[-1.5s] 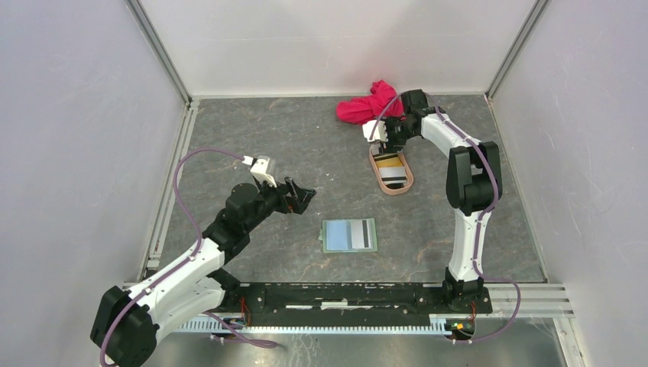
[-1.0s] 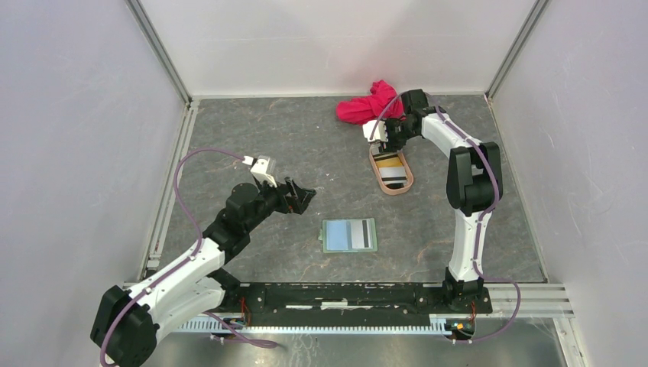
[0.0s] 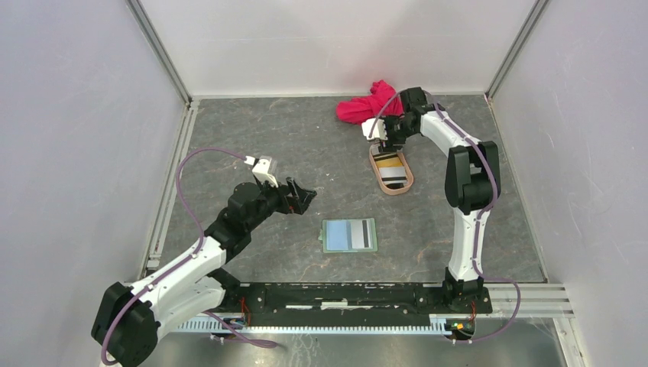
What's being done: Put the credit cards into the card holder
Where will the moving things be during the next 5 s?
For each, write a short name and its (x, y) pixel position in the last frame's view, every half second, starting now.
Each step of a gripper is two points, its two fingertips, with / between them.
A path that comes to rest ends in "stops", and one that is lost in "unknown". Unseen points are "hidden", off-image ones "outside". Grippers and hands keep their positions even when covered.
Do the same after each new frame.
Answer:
robot's left gripper: (292, 187)/(314, 191) (292, 187)/(314, 191) (292, 187)/(314, 191) (293, 188)/(314, 192) (294, 189)/(316, 192) (295, 189)/(317, 192) (333, 168)/(348, 174) (356, 146)/(366, 152) (366, 137)/(373, 141) (376, 140)/(383, 143) (376, 144)/(382, 146)

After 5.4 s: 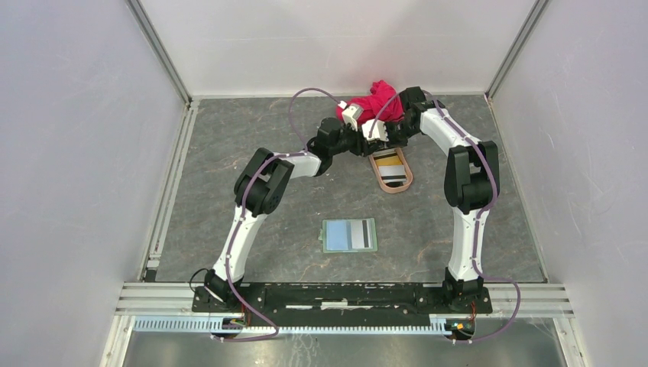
silver credit card with black stripe: (385, 153) (385, 153) (385, 153) (385, 153) (385, 153) (385, 153) (385, 153) (385, 151) (386, 149) (379, 163) (361, 209)
robot's left gripper: (375, 142)/(383, 146) (373, 144)/(381, 148) (373, 141)/(379, 146) (375, 138)/(380, 143) (375, 140)/(381, 144) (377, 140)/(382, 143) (380, 143)/(382, 145) (383, 145)/(383, 145) (382, 150)/(382, 150) (382, 140)/(382, 140) (350, 202)/(350, 202)
robot's right gripper: (385, 147)/(384, 143) (385, 147)/(384, 143) (385, 147)/(384, 143) (385, 147)/(384, 143) (385, 147)/(384, 143) (385, 147)/(384, 143) (385, 147)/(384, 143) (387, 155)/(383, 136) (397, 152)/(393, 127) (402, 169)/(402, 144) (392, 214)/(394, 186)

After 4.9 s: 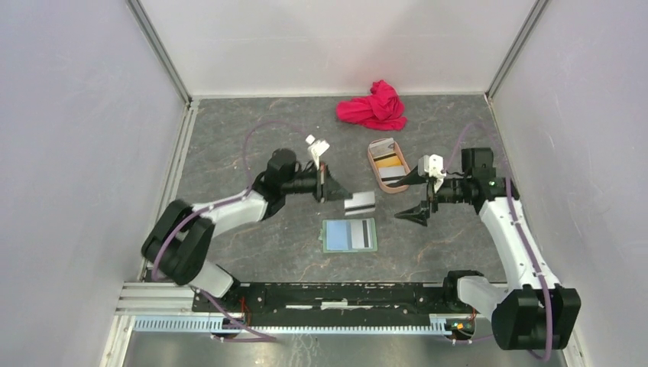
silver credit card with black stripe: (359, 203) (361, 235) (352, 243) (352, 243) (353, 243) (353, 243) (355, 229) (368, 205) stops
robot's left gripper: (353, 196)/(353, 196) (358, 226)/(358, 226) (351, 232)/(351, 232) (352, 233)/(352, 233) (351, 234)/(351, 234) (353, 234)/(353, 234) (339, 203)/(352, 222) (338, 205)/(352, 214) (352, 207)/(365, 211) (359, 210)/(371, 213) (361, 203)/(368, 205)
robot's right gripper: (395, 213)/(396, 184) (373, 230)/(369, 205) (362, 241)/(359, 233) (361, 240)/(358, 234) (358, 240)/(356, 237) (358, 242)/(357, 240) (359, 234)/(359, 234) (377, 206)/(377, 206) (372, 205)/(372, 205) stops

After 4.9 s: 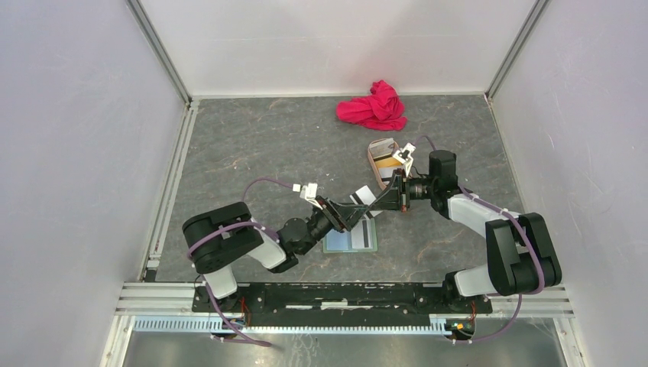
silver credit card with black stripe: (366, 201) (366, 203) (346, 206) (341, 212) (344, 231) (343, 231) (343, 232) (347, 232) (346, 234) (350, 234) (353, 235)
robot's left gripper: (360, 203)/(368, 205) (365, 205)/(365, 205) (340, 199)/(340, 199) (343, 224)/(343, 224) (343, 231)/(343, 231) (341, 231)/(341, 231) (341, 231)/(341, 231) (345, 232)/(345, 232) (345, 233)/(345, 233) stops
robot's right gripper: (369, 207)/(369, 207) (369, 208)/(369, 208) (374, 213)/(376, 192) (377, 211)/(382, 190) (375, 216)/(381, 197) (375, 216)/(381, 198) (375, 216)/(381, 198) (375, 216)/(381, 198) (375, 216)/(380, 198) (370, 224)/(376, 205) (371, 228)/(379, 209)

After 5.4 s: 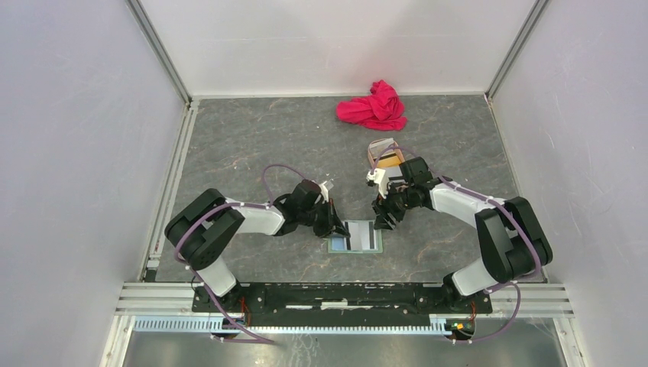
robot's left gripper: (349, 236)/(349, 236) (348, 237)/(348, 237) (349, 235)/(349, 235) (350, 235)/(350, 235) (354, 235)/(354, 235) (353, 235)/(358, 234) (347, 234)/(355, 233) (348, 232)/(359, 232) (344, 232)/(356, 232) (348, 233)/(361, 234) (358, 235)/(370, 236)

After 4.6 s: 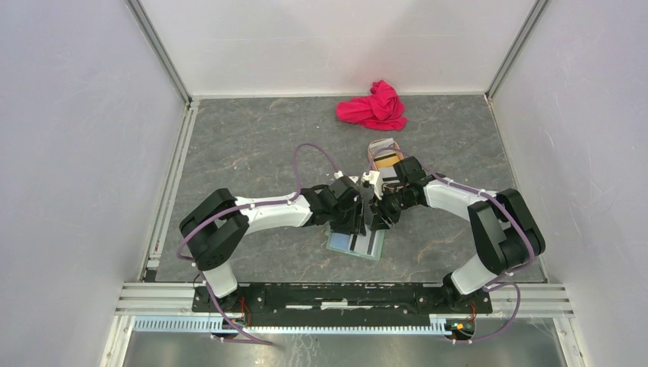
robot's left gripper: (352, 233)/(364, 234) (358, 235)/(370, 236) (345, 217)/(356, 220) (326, 215)/(345, 219) (341, 227)/(353, 228) (345, 236)/(355, 237) (350, 238)/(359, 239) (357, 241)/(366, 242) (360, 243)/(370, 244) (354, 221)/(365, 224) (322, 153)/(345, 166)
robot's right gripper: (370, 228)/(373, 220) (379, 219)/(381, 212) (383, 222)/(383, 222) (387, 240)/(387, 240) (384, 241)/(384, 241) (382, 242)/(382, 242) (382, 243)/(382, 243) (380, 243)/(380, 243) (381, 242)/(381, 242) (398, 225)/(395, 210) (398, 171)/(400, 141)

